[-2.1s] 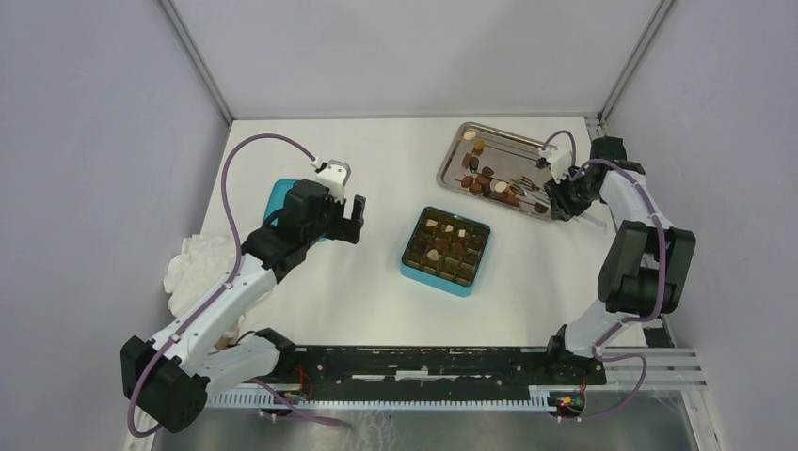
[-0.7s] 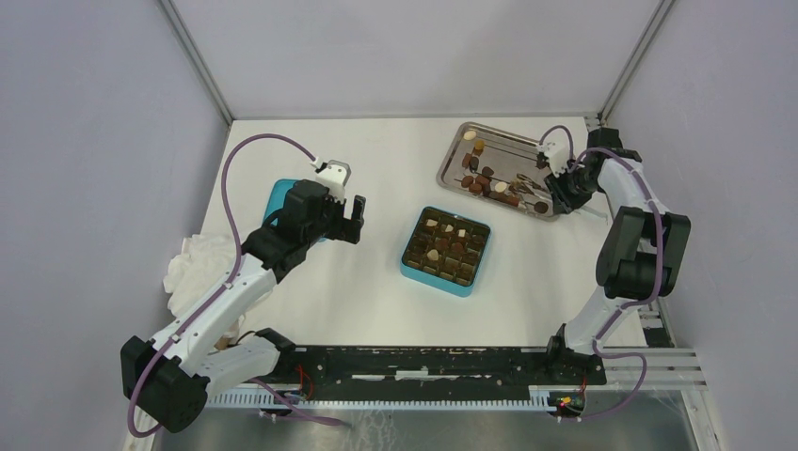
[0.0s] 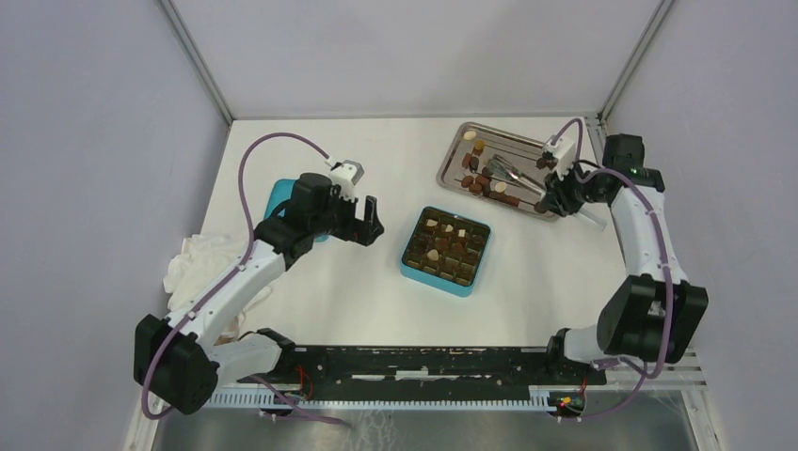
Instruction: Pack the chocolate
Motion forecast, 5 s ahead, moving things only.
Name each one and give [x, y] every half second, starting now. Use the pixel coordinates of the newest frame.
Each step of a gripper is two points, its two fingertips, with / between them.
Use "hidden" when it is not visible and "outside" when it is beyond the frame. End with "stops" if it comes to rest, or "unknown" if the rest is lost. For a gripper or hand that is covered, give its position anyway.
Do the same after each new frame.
metal tongs: [546, 192] [535, 214] [523, 236] [511, 259] [513, 261] [514, 262] [515, 250] [534, 225] [543, 212] [532, 205] [529, 203]
robot's left gripper: [354, 219]/[383, 229] [398, 242]/[416, 245] [400, 244]/[418, 247] [393, 240]/[412, 243] [391, 237]/[410, 241] [391, 237]/[410, 240] [385, 229]/[407, 234] [379, 216]/[404, 227] [379, 222]/[404, 231] [377, 224]/[403, 233] [376, 227]/[402, 236]
robot's right gripper: [540, 204]/[545, 197] [522, 251]/[525, 242] [515, 273]/[517, 264] [512, 268]/[514, 259] [513, 273]/[514, 263] [512, 274]/[514, 262] [506, 264]/[509, 253] [528, 232]/[534, 224] [542, 223]/[549, 216] [528, 216]/[536, 209] [525, 215]/[534, 208]

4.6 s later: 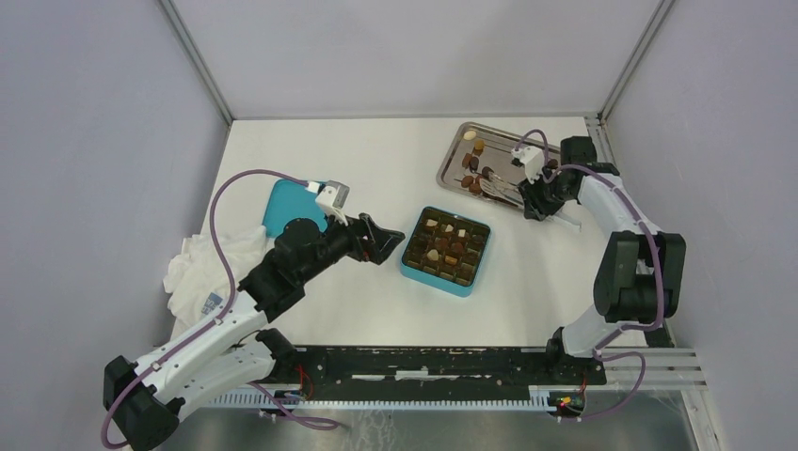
teal chocolate box: [445, 250] [445, 250] [445, 250] [445, 250] [445, 250] [445, 250] [445, 250] [439, 252] [433, 253] [425, 241] [425, 242]
metal tongs: [530, 203] [529, 203] [529, 203] [529, 203] [527, 207] [520, 234] [521, 241] [522, 244] [522, 247] [521, 251] [519, 256]
robot's left gripper: [377, 224]/[403, 233] [376, 227]/[402, 236] [375, 228]/[402, 236] [375, 229]/[401, 236] [378, 242]/[405, 247] [399, 230]/[411, 233] [409, 231]/[418, 233] [418, 229]/[420, 230] [408, 229]/[408, 229] [395, 214]/[395, 214] [394, 219]/[394, 219]
robot's right gripper: [526, 215]/[535, 207] [525, 216]/[533, 209] [526, 215]/[533, 210] [531, 209]/[537, 204] [521, 216]/[526, 210] [514, 246]/[518, 238] [515, 252]/[518, 243] [516, 255]/[519, 246] [518, 258]/[521, 249] [518, 262]/[519, 252] [515, 267]/[517, 257]

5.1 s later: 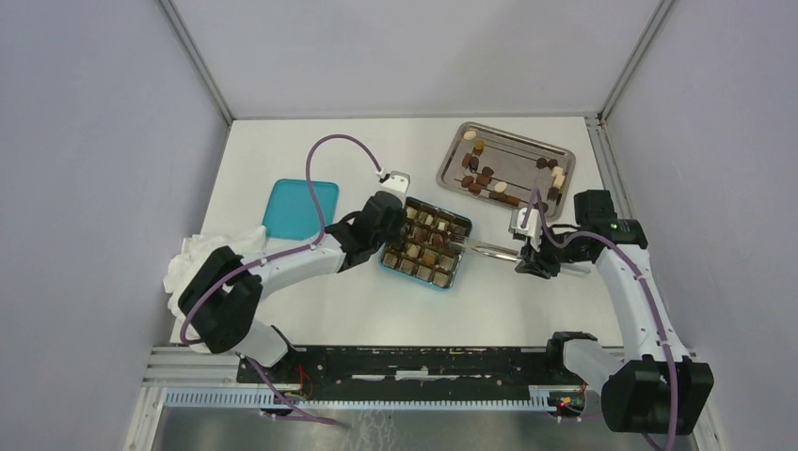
metal tongs: [519, 257] [519, 260] [518, 262] [515, 262] [525, 237] [540, 185] [530, 152] [516, 156] [517, 156] [515, 164] [515, 164]
robot's left gripper: [396, 221]/[396, 221] [400, 230]/[400, 230] [395, 225]/[408, 227] [387, 212]/[403, 214] [369, 218]/[401, 222] [367, 181]/[402, 194] [366, 193]/[398, 212] stops
robot's right gripper: [515, 267]/[516, 258] [515, 271]/[516, 261] [514, 276]/[515, 266] [513, 277]/[516, 265] [519, 248]/[524, 238] [540, 202]/[548, 195] [523, 161]/[531, 154] [510, 168]/[518, 161] [511, 167]/[520, 160] [508, 173]/[517, 167] [508, 175]/[515, 170]

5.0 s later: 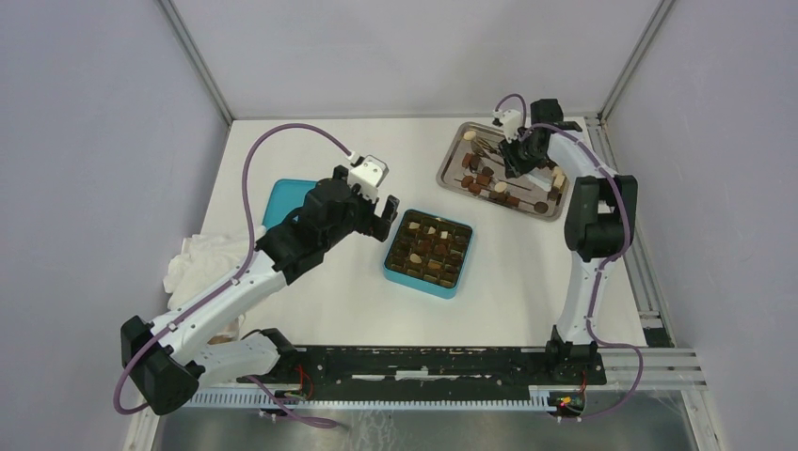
metal tongs: [515, 164] [517, 181] [476, 233] [461, 250] [457, 254] [456, 255] [455, 256] [454, 257] [476, 242] [500, 226] [523, 211]
caramel chocolate piece: [479, 147] [468, 153] [411, 226] [399, 250] [397, 256] stops
robot's left gripper: [363, 193]/[395, 212] [365, 196]/[395, 214] [345, 190]/[377, 204] stops
robot's right gripper: [509, 175]/[515, 170] [508, 189]/[513, 181] [471, 245]/[471, 234] [458, 264]/[456, 254] [458, 263]/[457, 253] [457, 266]/[456, 256] [457, 267]/[455, 255] [456, 267]/[455, 256] [463, 257]/[463, 245] [488, 228]/[493, 218] [516, 219]/[523, 212]

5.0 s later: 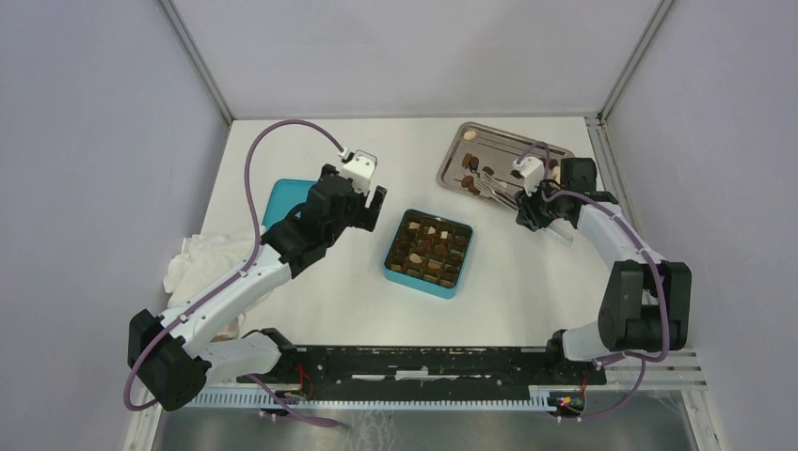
metal tongs: [525, 209] [533, 183] [536, 188] [536, 193] [533, 192] [530, 186] [526, 180] [523, 188] [519, 197] [514, 208] [499, 236]
dark chocolate piece: [487, 172] [487, 172] [487, 172] [487, 172] [487, 172] [487, 172] [487, 172] [480, 174] [472, 176] [462, 183] [441, 216]
robot's left gripper: [344, 190]/[375, 203] [346, 190]/[377, 204] [346, 190]/[378, 204] [346, 190]/[378, 204] [346, 190]/[378, 204] [346, 190]/[378, 204] [346, 190]/[378, 204] [346, 190]/[378, 204] [346, 190]/[378, 204] [365, 200]/[390, 215] [395, 218]/[403, 222]
robot's right gripper: [517, 220]/[525, 213] [529, 188]/[537, 181] [534, 198]/[542, 191] [533, 206]/[541, 199] [531, 203]/[539, 195] [526, 195]/[534, 187] [521, 190]/[530, 183] [522, 190]/[530, 184] [524, 195]/[532, 188] [509, 220]/[515, 210] [493, 250]/[496, 238]

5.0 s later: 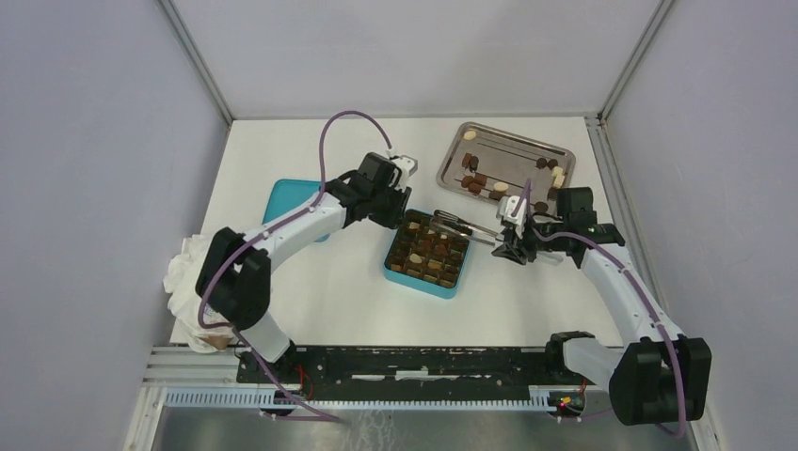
metal tongs: [497, 238] [489, 247] [488, 253] [484, 263] [483, 264] [478, 265] [474, 266] [471, 268] [470, 270] [471, 268] [477, 259]
caramel chocolate piece: [398, 258] [398, 258] [394, 254] [388, 242] [393, 244] [395, 251] [397, 259] stops
dark chocolate piece: [439, 218] [425, 234] [425, 242] [420, 256] [419, 259] [416, 262] [412, 265] stops
robot's left gripper: [395, 218]/[403, 222] [399, 235]/[404, 237] [401, 232]/[401, 232] [392, 216]/[392, 216] [397, 219]/[397, 219] [407, 235]/[407, 235] [405, 234]/[413, 237] [391, 205]/[406, 211] [384, 199]/[400, 206] [384, 199]/[400, 206] [373, 194]/[398, 204]
robot's right gripper: [492, 251]/[495, 239] [486, 259]/[488, 246] [485, 264]/[486, 251] [483, 275]/[483, 262] [480, 275]/[479, 261] [473, 276]/[472, 263] [472, 279]/[471, 266] [470, 281]/[470, 269] [470, 282]/[469, 270] [470, 284]/[469, 269] [473, 277]/[473, 263]

